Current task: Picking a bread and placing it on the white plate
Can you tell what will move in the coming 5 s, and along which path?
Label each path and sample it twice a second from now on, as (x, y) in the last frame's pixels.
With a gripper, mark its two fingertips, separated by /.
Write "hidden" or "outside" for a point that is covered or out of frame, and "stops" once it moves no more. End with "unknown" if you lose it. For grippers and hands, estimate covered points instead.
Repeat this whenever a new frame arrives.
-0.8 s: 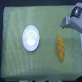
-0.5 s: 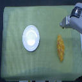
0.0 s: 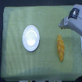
golden bread loaf: (61, 48) (61, 48) (61, 48) (61, 48) (61, 48) (60, 48) (60, 48) (60, 48) (59, 47) (58, 41) (51, 36)
grey robot gripper: (62, 29)/(72, 30) (59, 33)/(69, 34) (58, 37)/(68, 38) (57, 40)/(66, 42) (56, 43)/(65, 44) (56, 44)/(65, 45) (56, 45)/(65, 46) (57, 45)/(64, 46) (56, 43)/(62, 44) (55, 37)/(61, 38) (48, 32)/(54, 33)

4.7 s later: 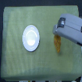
golden bread loaf: (57, 38) (47, 35) (37, 31) (30, 32) (29, 35) (30, 36) (30, 38) stops
grey robot gripper: (54, 34)/(60, 35) (44, 30)/(50, 31) (34, 26)/(40, 27) (27, 27)/(34, 28) (26, 30)/(33, 30) (27, 31)/(33, 32) (26, 33)/(34, 33) (25, 33)/(35, 34) (25, 28)/(36, 29) (27, 23)/(38, 24) (35, 22)/(45, 24)

